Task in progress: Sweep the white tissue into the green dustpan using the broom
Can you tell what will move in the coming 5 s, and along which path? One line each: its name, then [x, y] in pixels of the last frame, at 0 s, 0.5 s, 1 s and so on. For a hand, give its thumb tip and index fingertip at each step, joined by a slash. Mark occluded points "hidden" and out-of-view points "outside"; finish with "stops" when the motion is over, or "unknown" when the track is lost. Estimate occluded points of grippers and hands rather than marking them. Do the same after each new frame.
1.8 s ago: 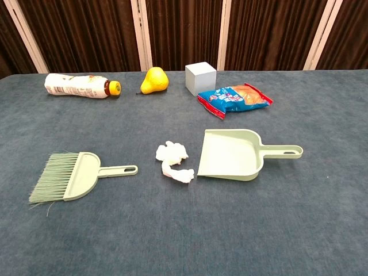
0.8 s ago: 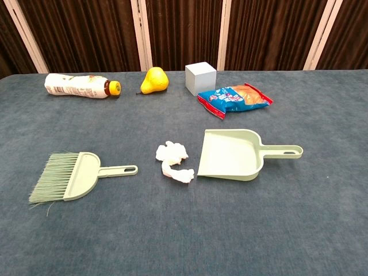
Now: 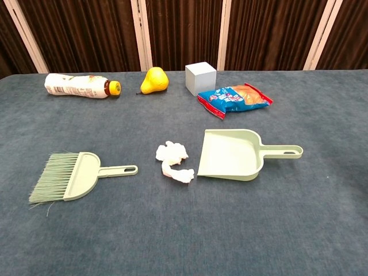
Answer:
green dustpan: [238, 154] [238, 154] [238, 154] [238, 155] [238, 155] [245, 154] [259, 152] [263, 152] [265, 152] stops
left robot hand: outside outside outside outside outside outside outside outside [47, 143]/[56, 121] [73, 153]/[82, 131] [100, 168]/[108, 147]
right robot hand: outside [321, 138]/[309, 112] [315, 148]/[305, 127] [300, 159]/[291, 140] [281, 167]/[276, 148] [287, 162]/[284, 147] [302, 153]/[296, 139] [307, 151]/[300, 137] [309, 150]/[302, 136] stops

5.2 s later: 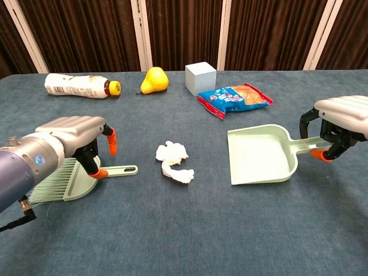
green dustpan: [269, 154] [270, 155] [270, 154] [267, 157] [267, 159] [267, 158] [274, 157] [266, 157] [253, 154] [253, 154] [260, 157]
green hand broom: [75, 176] [75, 176] [91, 162] [121, 149] [160, 143] [195, 140] [252, 117] [223, 98] [184, 102] [195, 118] [233, 124]
crumpled white tissue: [174, 162] [174, 162] [174, 162] [174, 162] [174, 162] [186, 161] [224, 156] [221, 155] [213, 155] [217, 156] [230, 160]
left robot hand: [106, 174]/[113, 154] [106, 177]/[111, 163] [117, 159]/[121, 145] [142, 143]/[145, 128] [179, 136]/[181, 120] [216, 132]/[215, 117] [271, 103]/[267, 87] [237, 83]/[233, 65] [194, 88]/[192, 71] [206, 107]/[206, 91] [248, 113]/[246, 96]
right robot hand: [312, 152]/[304, 139] [313, 154]/[305, 140] [314, 152]/[306, 138] [311, 153]/[302, 139] [312, 154]/[302, 140] [311, 154]/[302, 140] [319, 151]/[309, 137] [310, 151]/[301, 138] [295, 148]/[287, 135] [296, 148]/[287, 135] [304, 151]/[295, 138]

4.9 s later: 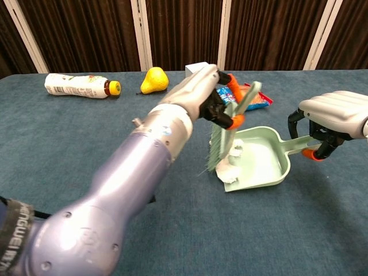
green dustpan: [259, 157] [262, 155] [266, 158] [257, 162] [254, 164] [254, 163] [256, 164] [258, 163] [263, 164] [262, 167] [262, 167]
green hand broom: [227, 128] [256, 107] [223, 74] [185, 92] [194, 122] [223, 139] [243, 125] [232, 112] [215, 78] [180, 51] [122, 53]
crumpled white tissue: [228, 159] [239, 160] [236, 161] [229, 164] [225, 167] [229, 167] [246, 168] [243, 167] [247, 169] stops
left robot hand: [242, 118]/[240, 101] [270, 95]/[266, 77] [233, 60]/[227, 42] [191, 78]/[193, 62] [204, 112]/[203, 95] [237, 129]/[235, 113] [255, 113]/[252, 97] [241, 98]/[236, 81] [221, 64]/[216, 47] [185, 37]/[183, 21] [118, 45]/[122, 28]
right robot hand: [304, 152]/[294, 138] [306, 150]/[297, 136] [310, 152]/[301, 138] [301, 159]/[293, 144] [297, 160]/[288, 145] [298, 159]/[289, 144] [300, 158]/[290, 143] [302, 158]/[293, 143] [306, 159]/[297, 145] [317, 153]/[289, 119] [329, 139]/[301, 103]

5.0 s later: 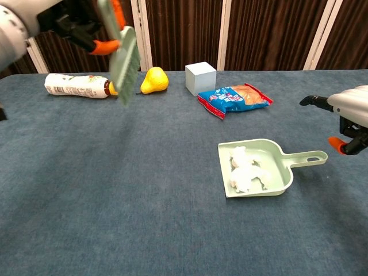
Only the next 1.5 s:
green hand broom: [122, 53] [68, 113] [62, 133] [60, 141]
left robot hand: [118, 45]/[122, 28] [42, 101]/[70, 44] outside outside
right robot hand: [329, 139]/[301, 103] [340, 129]/[311, 90] outside outside

